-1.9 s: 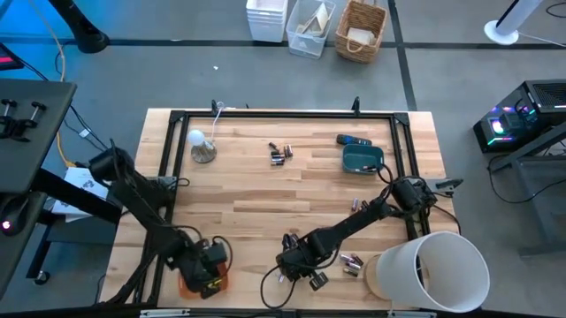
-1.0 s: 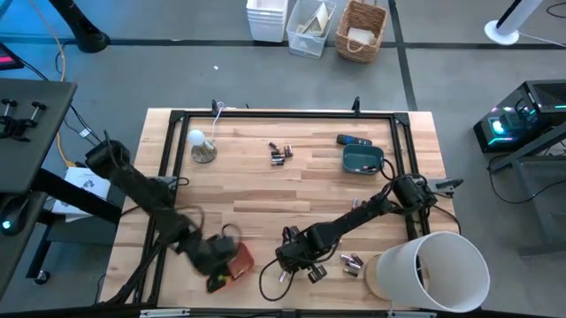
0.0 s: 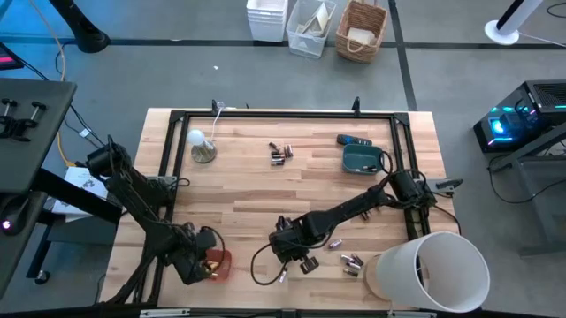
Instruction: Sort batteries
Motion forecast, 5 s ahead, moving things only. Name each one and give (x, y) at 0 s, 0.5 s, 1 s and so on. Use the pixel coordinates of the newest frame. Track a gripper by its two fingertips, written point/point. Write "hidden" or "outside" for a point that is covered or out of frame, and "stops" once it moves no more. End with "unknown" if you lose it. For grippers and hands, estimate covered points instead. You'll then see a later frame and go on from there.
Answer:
orange tray: (208, 263) (207, 264) (209, 264) (214, 263) (219, 262) (223, 260) stops
silver battery: (283, 275) (283, 275) (283, 275) (283, 275) (283, 275) hidden hidden hidden hidden (231, 260) (229, 260)
robot's left gripper: (204, 255)/(204, 255) (199, 259)/(199, 259) (171, 251)/(171, 251) (177, 269)/(177, 269) (192, 276)/(192, 276) (194, 266)/(194, 266) (196, 254)/(196, 254) (197, 254)/(197, 254) (200, 228)/(200, 228) (204, 216)/(204, 216) (205, 211)/(205, 211)
robot's right gripper: (290, 254)/(289, 252) (255, 260)/(254, 258) (222, 262)/(221, 260) (223, 265)/(220, 255) (239, 256)/(234, 245) (287, 272)/(280, 264) (286, 278)/(278, 271) (285, 274)/(282, 271) (256, 249)/(255, 247) (233, 261)/(230, 254) (260, 220)/(258, 205)

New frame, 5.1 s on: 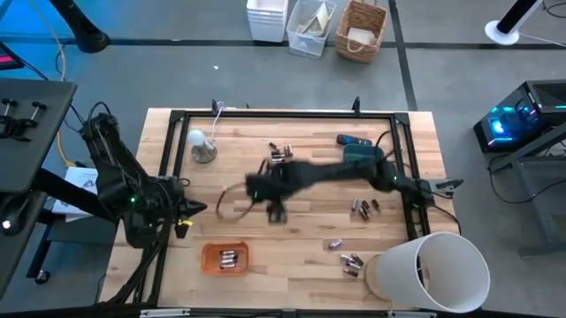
silver and purple battery: (355, 205) (355, 205) (355, 205) (355, 205) (355, 205) hidden hidden hidden hidden hidden (241, 262)
robot's left gripper: (207, 206)/(207, 206) (225, 184)/(225, 184) (235, 134)/(235, 134) (247, 112)/(247, 112) (247, 114)/(247, 114) (247, 114)/(247, 114) (242, 103)/(242, 103) (230, 101)/(230, 101) (230, 103)/(230, 103) (232, 108)/(232, 108) (231, 104)/(231, 104)
robot's right gripper: (273, 203)/(273, 189) (292, 143)/(295, 135) (328, 168)/(332, 160) (350, 195)/(360, 194) (349, 201)/(359, 201) (346, 204)/(356, 202) (321, 192)/(323, 191) (252, 208)/(253, 206) (231, 246)/(231, 244) (237, 256)/(236, 245) (294, 206)/(295, 194)

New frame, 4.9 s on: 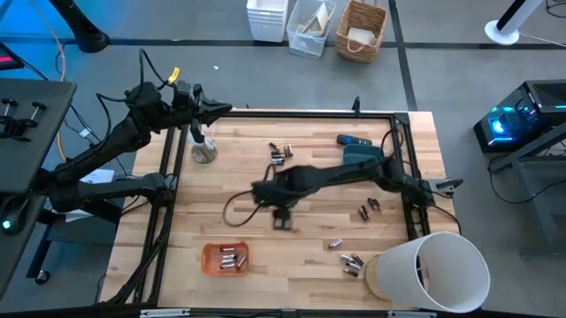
silver and black battery: (290, 151) (290, 151) (290, 151) (290, 151) hidden hidden hidden (229, 252) stops
robot's left gripper: (231, 106)/(231, 106) (234, 104)/(234, 104) (242, 106)/(242, 106) (241, 103)/(241, 103) (241, 103)/(241, 103) (228, 97)/(228, 97) (232, 116)/(232, 116) (235, 127)/(235, 127) (236, 124)/(236, 124) (261, 130)/(261, 130) (274, 136)/(275, 142)
robot's right gripper: (281, 212)/(282, 200) (295, 164)/(303, 159) (288, 147)/(294, 144) (289, 152)/(295, 150) (295, 157)/(298, 156) (283, 155)/(284, 154) (254, 226)/(253, 224) (233, 259)/(233, 257) (255, 239)/(254, 225) (323, 207)/(324, 197) (334, 199)/(336, 191)

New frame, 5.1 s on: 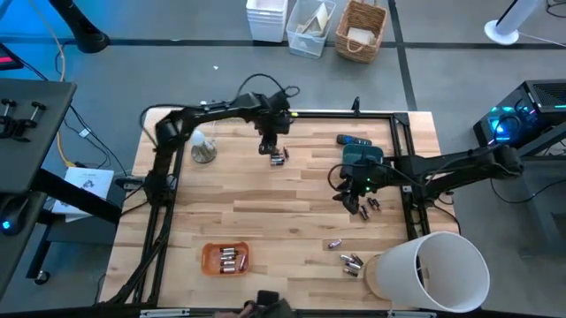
teal tray: (363, 159) (363, 159) (363, 159) (363, 159) (358, 159) (350, 160) (346, 162) stops
small black battery: hidden hidden hidden (294, 137) (294, 142) (293, 149) (291, 150) (297, 151) (322, 157) (330, 159) (337, 162)
robot's left gripper: (276, 138)/(275, 145) (272, 143)/(272, 149) (271, 133)/(272, 134) (292, 124)/(292, 125) (291, 148)/(290, 150) (291, 150)/(290, 152) (287, 152)/(287, 154) (288, 152)/(288, 153) (325, 159)/(325, 160) (328, 152)/(329, 161) (290, 137)/(291, 144)
robot's right gripper: (333, 198)/(335, 190) (328, 189)/(332, 182) (325, 177)/(329, 171) (353, 157)/(353, 157) (337, 155)/(337, 155) (330, 158)/(330, 158) (335, 169)/(335, 169) (333, 162)/(333, 162) (358, 141)/(358, 141) (355, 138)/(355, 138) (338, 143)/(338, 143)

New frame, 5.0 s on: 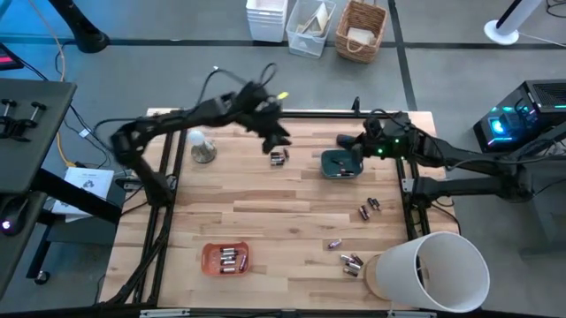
silver and purple battery: (335, 244) (335, 244) (335, 244) (335, 244) (335, 244) hidden hidden hidden (220, 266) stops
clear plastic bin: hidden hidden (557, 246) (548, 186) (532, 95) hidden hidden (414, 31) (412, 39) (410, 44) (410, 44)
small white box: (361, 37) (361, 37) (361, 37) (361, 37) (361, 37) (361, 37) (361, 37) (361, 37) (361, 37) hidden (302, 25)
robot's left gripper: (290, 137)/(291, 144) (299, 170)/(299, 179) (325, 223)/(325, 232) (334, 231)/(335, 241) (335, 236)/(337, 245) (324, 247)/(324, 249) (283, 205)/(283, 207) (235, 248)/(235, 251) (232, 255)/(232, 264) (236, 189)/(238, 199) (244, 136)/(246, 145)
robot's right gripper: (338, 143)/(338, 143) (330, 147)/(330, 147) (330, 140)/(330, 140) (331, 126)/(331, 126) (334, 122)/(334, 122) (334, 121)/(334, 121) (334, 121)/(334, 121) (334, 123)/(334, 123) (329, 131)/(329, 130) (328, 139)/(334, 132) (350, 202)/(357, 197)

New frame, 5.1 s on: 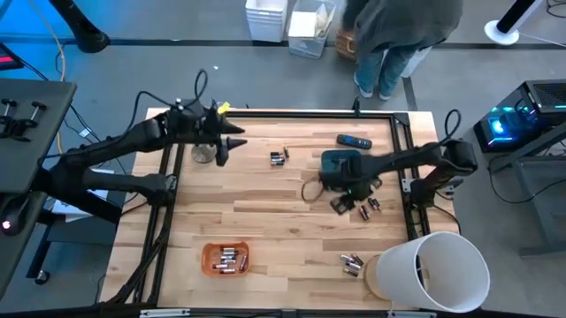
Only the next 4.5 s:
wicker basket: (361, 31) (361, 17) (431, 23) (506, 30) (549, 67) (541, 167) (554, 277) hidden hidden hidden
robot's right gripper: (352, 208)/(360, 203) (357, 221)/(365, 216) (353, 218)/(361, 213) (364, 217)/(372, 211) (364, 217)/(372, 212) (358, 216)/(366, 211) (362, 215)/(370, 210) (358, 211)/(367, 207) (355, 213)/(363, 209) (355, 215)/(362, 211)

